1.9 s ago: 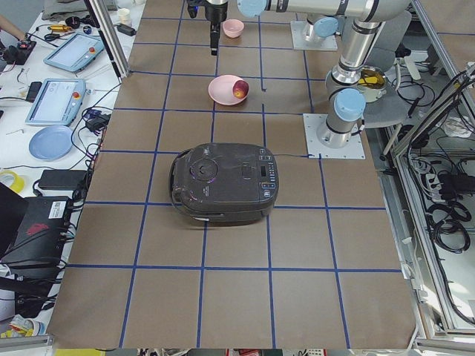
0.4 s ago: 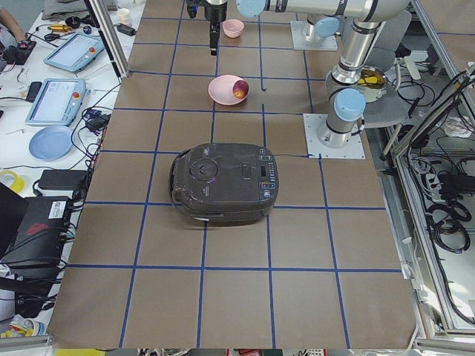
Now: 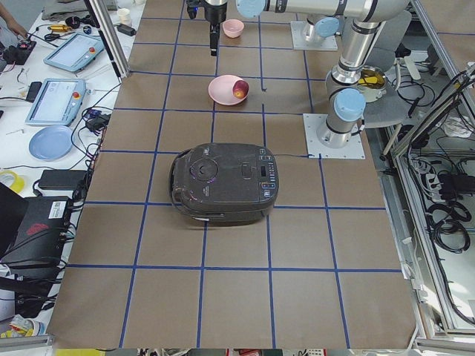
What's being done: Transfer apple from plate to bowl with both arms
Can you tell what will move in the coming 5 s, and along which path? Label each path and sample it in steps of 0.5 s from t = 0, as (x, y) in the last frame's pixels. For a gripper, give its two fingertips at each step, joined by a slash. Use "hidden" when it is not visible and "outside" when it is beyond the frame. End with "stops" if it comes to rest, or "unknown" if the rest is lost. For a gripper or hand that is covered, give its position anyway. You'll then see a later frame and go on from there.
left gripper: (214, 56)/(215, 51) (214, 56)/(215, 51) (214, 56)/(215, 51) (214, 56)/(215, 51) (214, 56)/(215, 51) (215, 57)/(216, 51) (225, 67)/(225, 61) (234, 78)/(234, 70) (240, 88)/(240, 79) (235, 92)/(236, 83) (236, 93)/(237, 85)

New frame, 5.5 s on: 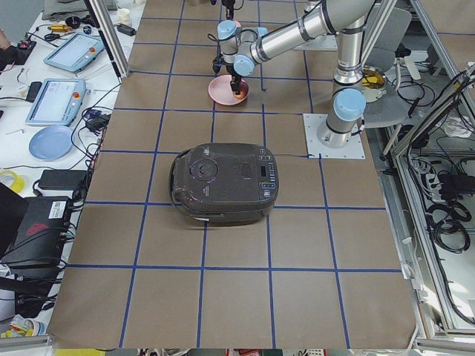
red apple: (240, 90) (232, 78) (224, 67) (221, 58) (225, 52) (226, 49) (227, 46) (227, 42) (230, 45) (232, 48) (233, 50)
small pink bowl: (233, 28) (235, 37) (236, 46) (237, 51) stops
left gripper: (237, 94)/(237, 86) (229, 82)/(230, 75) (221, 71)/(222, 63) (219, 61)/(219, 54) (222, 56)/(223, 48) (225, 53)/(225, 46) (226, 50)/(226, 43) (227, 46)/(227, 39) (229, 48)/(230, 42) (232, 50)/(232, 44) (232, 51)/(232, 45)
right gripper: (230, 25)/(230, 21) (234, 35)/(234, 30) (238, 44)/(237, 40) (238, 49)/(238, 45) (234, 46)/(234, 41) (227, 36)/(227, 31) outside outside outside outside outside

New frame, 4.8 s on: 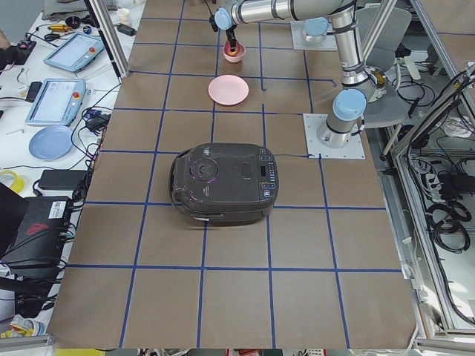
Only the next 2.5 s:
left gripper: (233, 51)/(233, 45) (231, 51)/(231, 44) (229, 49)/(229, 42) (224, 43)/(224, 36) (224, 44)/(224, 37) (228, 51)/(228, 44)

